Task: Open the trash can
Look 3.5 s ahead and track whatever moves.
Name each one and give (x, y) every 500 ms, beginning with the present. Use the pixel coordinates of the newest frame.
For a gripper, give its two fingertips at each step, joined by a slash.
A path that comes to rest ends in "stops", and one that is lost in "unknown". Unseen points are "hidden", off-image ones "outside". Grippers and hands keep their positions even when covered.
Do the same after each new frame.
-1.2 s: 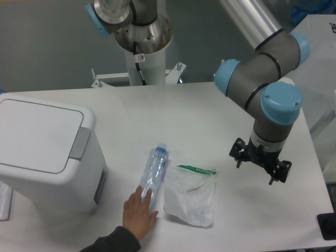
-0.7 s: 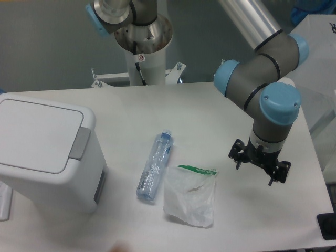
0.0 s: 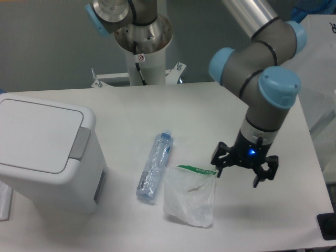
white trash can lid: (37, 135) (37, 135) (37, 135) (37, 135) (36, 135) (27, 128) (4, 109) (4, 111)
gripper: (255, 184)/(222, 175) (190, 184)/(154, 177) (148, 159)/(108, 148) (127, 151)/(88, 139) (121, 162)/(82, 149) (121, 162)/(83, 150) (122, 162)/(83, 150) (198, 180)/(158, 172)

